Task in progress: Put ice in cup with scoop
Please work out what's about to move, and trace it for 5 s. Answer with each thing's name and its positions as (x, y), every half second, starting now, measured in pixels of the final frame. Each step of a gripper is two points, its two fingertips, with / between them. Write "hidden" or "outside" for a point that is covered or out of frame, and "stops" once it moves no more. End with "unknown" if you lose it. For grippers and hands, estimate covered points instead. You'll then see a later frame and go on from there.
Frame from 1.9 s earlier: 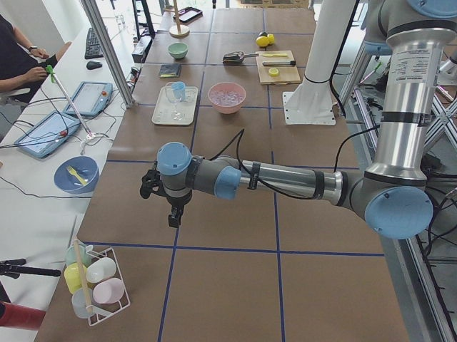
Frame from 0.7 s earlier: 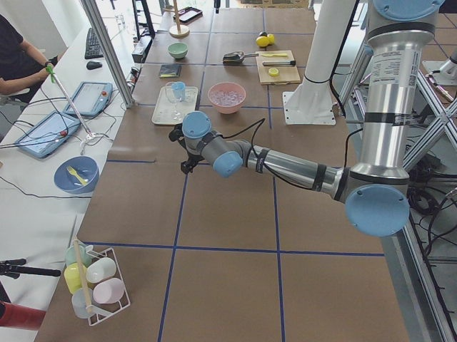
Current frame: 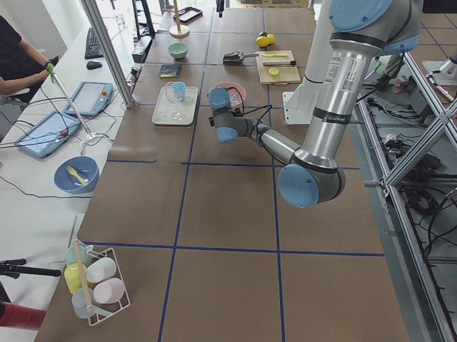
robot's right gripper: (223, 18)/(221, 13) (231, 22)/(230, 18) (240, 34)/(240, 29) (249, 48)/(249, 41) (248, 56)/(249, 49) (250, 57)/(251, 50) (252, 60)/(252, 53) (252, 62)/(252, 55) (251, 61)/(251, 58) (251, 59)/(251, 57) (249, 49)/(248, 48)

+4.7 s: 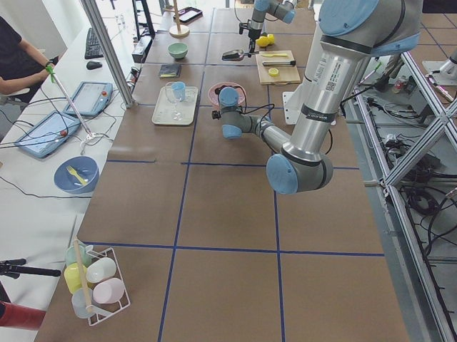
metal scoop: (236, 55) (230, 55) (226, 55) (228, 58) (230, 61) (231, 64) (232, 67) (232, 70) (233, 73) (233, 76) (233, 80)
robot's right gripper: (250, 56)/(250, 54) (248, 48)/(247, 47) (243, 52)/(241, 51) (245, 54)/(242, 52) (247, 56)/(245, 54) (247, 57)/(245, 56) (243, 55)/(240, 53) (242, 52)/(239, 50) (245, 55)/(241, 53) (245, 59)/(241, 58) (243, 64)/(240, 63)

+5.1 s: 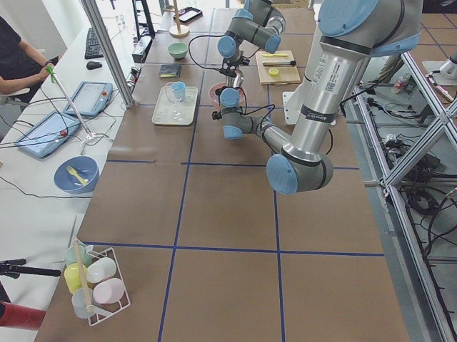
metal scoop: (233, 81) (231, 82) (229, 84) (228, 85) (228, 84) (228, 83) (230, 81) (231, 79) (232, 78) (224, 74) (214, 69)
robot's right gripper: (243, 65)/(240, 63) (242, 68)/(238, 67) (239, 69)/(235, 68) (237, 73)/(233, 72) (238, 72)/(235, 71) (237, 74)/(234, 73) (239, 75)/(236, 74) (242, 76)/(238, 75) (242, 75)/(239, 74) (239, 73)/(237, 72) (230, 65)/(228, 64)

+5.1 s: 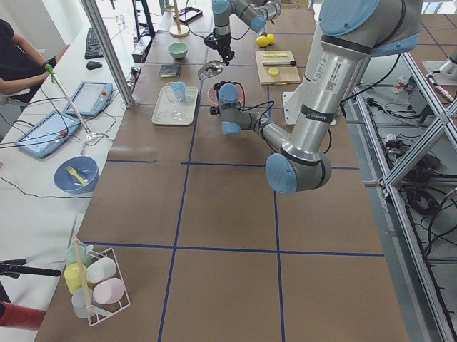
metal scoop: (213, 68) (205, 68) (198, 67) (192, 67) (193, 67) (194, 66) (199, 58) (206, 50) (213, 44) (220, 45) (226, 46)
robot's left gripper: (217, 113)/(233, 111) (217, 114)/(233, 111) (216, 114)/(233, 111) (216, 114)/(233, 111) (216, 114)/(233, 111) (216, 114)/(233, 111) (213, 115)/(229, 112) (204, 119)/(221, 116) (193, 129)/(210, 126) (190, 147)/(209, 146) (183, 160)/(202, 157)
robot's right gripper: (228, 65)/(225, 63) (217, 64)/(215, 62) (212, 64)/(210, 62) (210, 60)/(208, 59) (212, 58)/(210, 56) (210, 56)/(208, 54) (215, 53)/(213, 51) (225, 50)/(224, 48) (234, 43)/(234, 41) (241, 42)/(241, 40) (242, 50)/(242, 49)

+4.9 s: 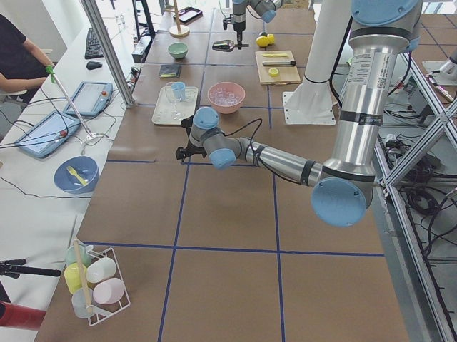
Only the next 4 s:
metal scoop: (226, 46) (228, 49) (231, 53) stops
robot's left gripper: (183, 159)/(203, 156) (183, 163)/(202, 158) (180, 166)/(200, 161) (178, 172)/(197, 166) (164, 193)/(183, 182) (166, 218)/(181, 198) (181, 228)/(191, 204) (187, 232)/(196, 207) (190, 232)/(196, 207)
robot's right gripper: (242, 49)/(242, 48) (245, 55)/(245, 53) (247, 57)/(247, 55) (246, 57)/(246, 51) (235, 38)/(237, 32) (230, 14)/(230, 8) (231, 7)/(231, 1) stops

